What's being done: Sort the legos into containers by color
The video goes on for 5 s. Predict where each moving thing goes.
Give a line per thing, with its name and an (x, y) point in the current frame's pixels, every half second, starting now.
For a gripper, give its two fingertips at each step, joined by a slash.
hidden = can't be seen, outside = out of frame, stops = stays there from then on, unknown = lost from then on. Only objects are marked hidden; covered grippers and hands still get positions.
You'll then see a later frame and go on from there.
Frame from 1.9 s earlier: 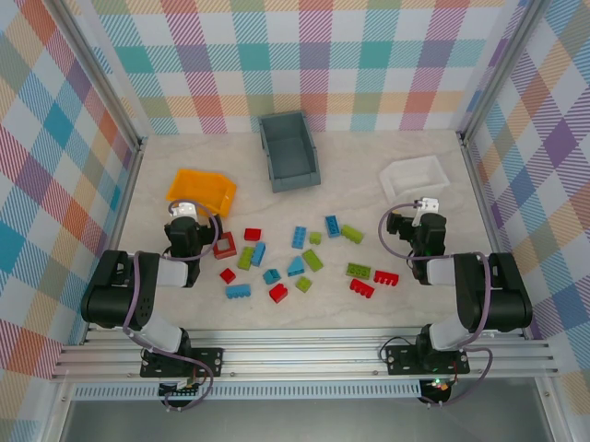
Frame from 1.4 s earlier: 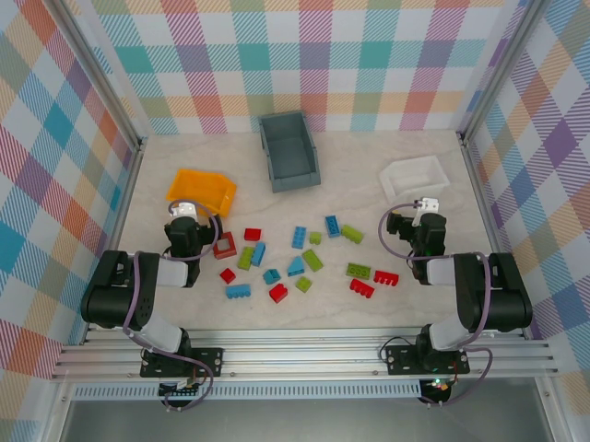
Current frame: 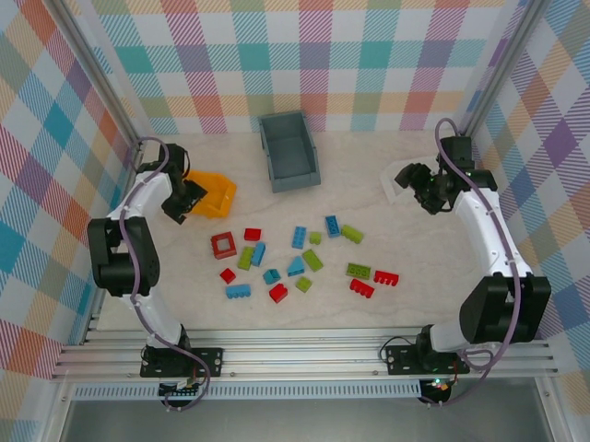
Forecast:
orange bin: (202, 193) (211, 189) (222, 180) (236, 167) (248, 165) (253, 169) (256, 173) (255, 178) stops
grey bin: (289, 152) (289, 152) (289, 152) (289, 152) (292, 154) (298, 158) stops
white bin: (415, 180) (415, 180) (410, 178) (383, 171) (353, 169) (349, 185) (351, 184) (352, 179) stops
robot's left gripper: (185, 216)/(199, 200) (193, 210)/(198, 205) (204, 188)/(206, 187) (220, 171)/(222, 170) (236, 167)/(237, 166) (238, 170)/(240, 169) (241, 177)/(242, 177) (238, 180)/(242, 179) (229, 187)/(240, 185) (229, 183)/(241, 181) (227, 193)/(238, 190)
robot's right gripper: (401, 182)/(419, 199) (417, 182)/(430, 201) (416, 179)/(425, 190) (400, 165)/(402, 166) (356, 161)/(359, 161) (358, 181)/(360, 181) (365, 182)/(367, 183) (364, 172)/(370, 173) (354, 163)/(370, 164) (322, 147)/(333, 147) (317, 149)/(327, 150)

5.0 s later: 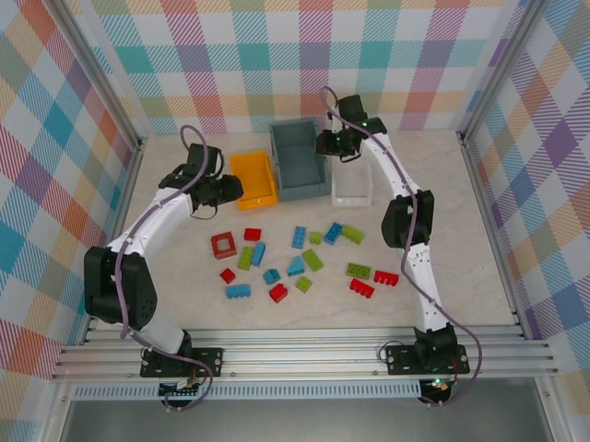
grey bin: (301, 160) (300, 163) (301, 175) (307, 182) stops
long red brick: (386, 278) (386, 278) (386, 278) (386, 278) (386, 278) (386, 278) (386, 276) (385, 275) (371, 228) (356, 181) (354, 178)
robot's left gripper: (227, 193)/(238, 190) (225, 199)/(236, 196) (222, 198)/(233, 195) (223, 201)/(234, 197) (224, 213)/(237, 208) (272, 253)/(287, 253) (314, 270)/(332, 277) (322, 266)/(340, 273) (321, 233)/(341, 237) (316, 202)/(336, 202) (285, 214)/(307, 213)
robot's right gripper: (318, 149)/(327, 150) (318, 152)/(323, 152) (323, 168)/(325, 168) (332, 175)/(333, 176) (328, 171)/(343, 173) (373, 223)/(391, 233) (381, 263)/(393, 289) (384, 272)/(388, 289) (373, 210)/(378, 216) (353, 176)/(361, 181) (353, 163)/(369, 171)

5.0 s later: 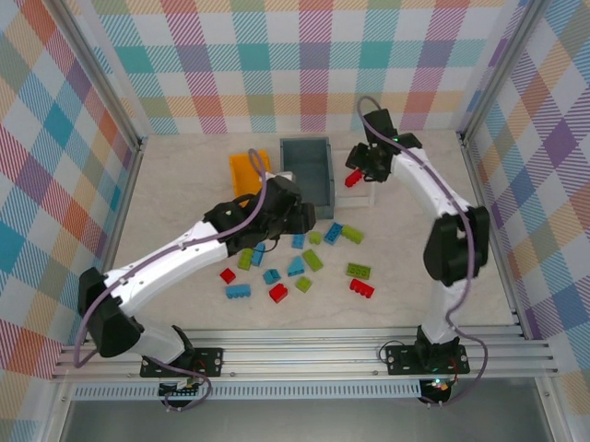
long blue brick: (238, 291) (238, 291) (238, 291) (238, 291) (238, 291) (234, 276) (247, 189) (254, 188) hidden hidden (242, 190)
robot's left gripper: (286, 213)/(308, 213) (234, 261)/(256, 260) (224, 279)/(248, 279) (233, 294)/(247, 275) (238, 300)/(244, 283) (232, 279)/(235, 272) (244, 192)/(248, 188) (245, 185)/(257, 179) (235, 182)/(251, 173) (267, 214)/(289, 209) (285, 250)/(307, 250)
robot's right gripper: (352, 164)/(369, 171) (310, 247)/(330, 240) (295, 301)/(315, 288) (286, 305)/(309, 285) (285, 304)/(306, 282) (293, 285)/(315, 268) (296, 221)/(321, 218) (286, 211)/(311, 209) (323, 209)/(350, 211) (346, 238)/(372, 235) (345, 238)/(363, 231)

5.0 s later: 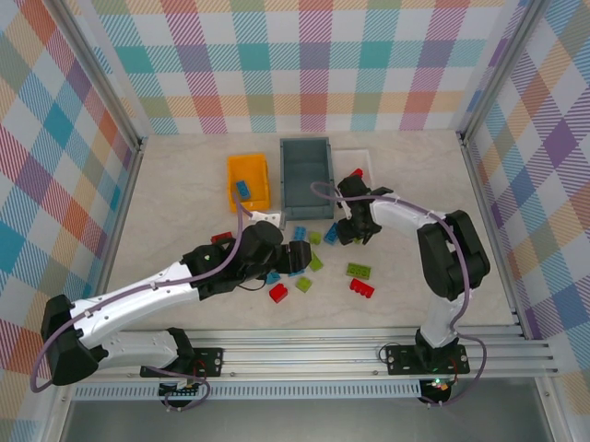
long green brick: (352, 234) (336, 218) (321, 202) (311, 196) (306, 197) stops
narrow blue brick: hidden hidden (258, 253) (258, 253) (258, 253) (258, 253) (258, 253) (258, 253) (259, 254) (259, 248) (255, 223)
robot's left gripper: (285, 250)/(307, 250) (281, 247)/(304, 247) (267, 212)/(291, 209) (255, 206)/(278, 199) (238, 217)/(262, 209) (215, 241)/(237, 232) (241, 253)/(258, 250) (251, 245)/(268, 246) (258, 244)/(269, 246) (262, 247)/(268, 248) (250, 204)/(257, 203)
robot's right gripper: (346, 238)/(363, 231) (349, 237)/(356, 234) (325, 210)/(332, 208) (300, 193)/(309, 192) (298, 179)/(314, 177) (306, 225)/(325, 219) (313, 270)/(332, 264) (308, 272)/(330, 266) (309, 271)/(330, 265) (309, 272)/(330, 266) (304, 262)/(326, 256)

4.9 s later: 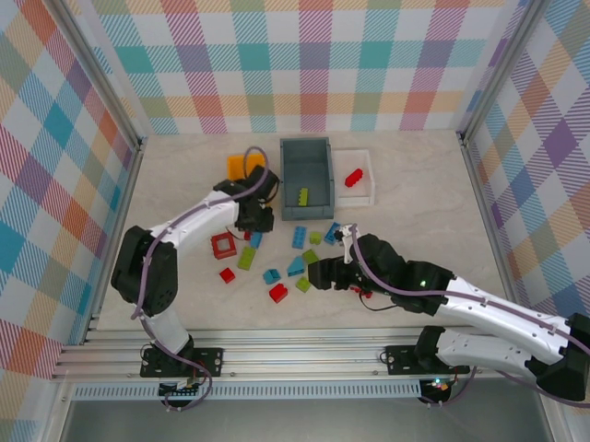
narrow blue brick: (257, 236) (244, 172) (251, 189) (253, 193) (253, 193) (253, 193) (253, 193) (253, 193) hidden hidden hidden
red square frame brick: (223, 245) (223, 245) (223, 245) (223, 245) (224, 245) (224, 245) (241, 222) (302, 181) (351, 169) (347, 171) (347, 176)
robot's left gripper: (255, 225)/(262, 226) (240, 164)/(245, 162) (244, 176)/(255, 170) (209, 176)/(222, 168) (178, 242)/(191, 234) (177, 252)/(191, 243) (181, 251)/(194, 242) (246, 208)/(258, 203) (300, 207)/(314, 205) (300, 205)/(313, 202) (291, 204)/(305, 201)
robot's right gripper: (308, 268)/(330, 262) (279, 218)/(302, 213) (279, 208)/(301, 204) (249, 224)/(262, 221) (225, 236)/(237, 234) (228, 245)/(236, 244) (233, 239)/(237, 239) (341, 165)/(345, 166) (359, 173)/(362, 173) (352, 165)/(359, 166) (355, 157)/(366, 158)

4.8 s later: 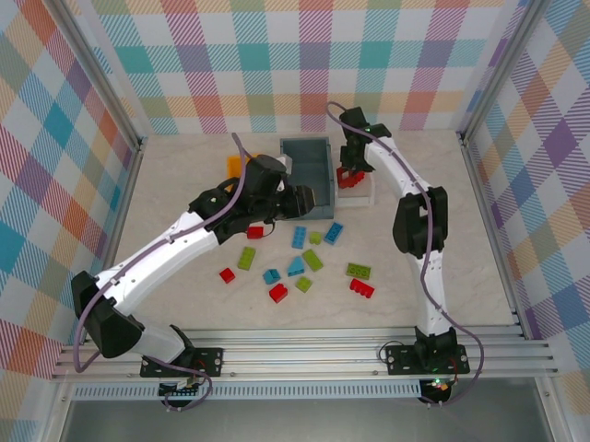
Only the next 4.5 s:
flat green brick: (246, 258) (246, 258) (246, 258) (248, 254) (272, 229) (316, 188) (314, 192) (313, 197) stops
robot's left gripper: (297, 201)/(311, 199) (266, 224)/(284, 221) (239, 256)/(261, 258) (239, 259)/(252, 261) (272, 222)/(281, 223) (313, 189)/(322, 189) (302, 195)/(319, 193) (308, 211)/(327, 211) (292, 250)/(311, 250) (288, 250)/(308, 250)
robot's right gripper: (351, 165)/(363, 166) (339, 168)/(358, 168) (298, 280)/(316, 267) (297, 278)/(315, 267) (314, 253)/(335, 246) (330, 230)/(354, 227) (336, 233)/(361, 230) (348, 273)/(377, 272) (349, 290)/(377, 284) (349, 291)/(363, 288)

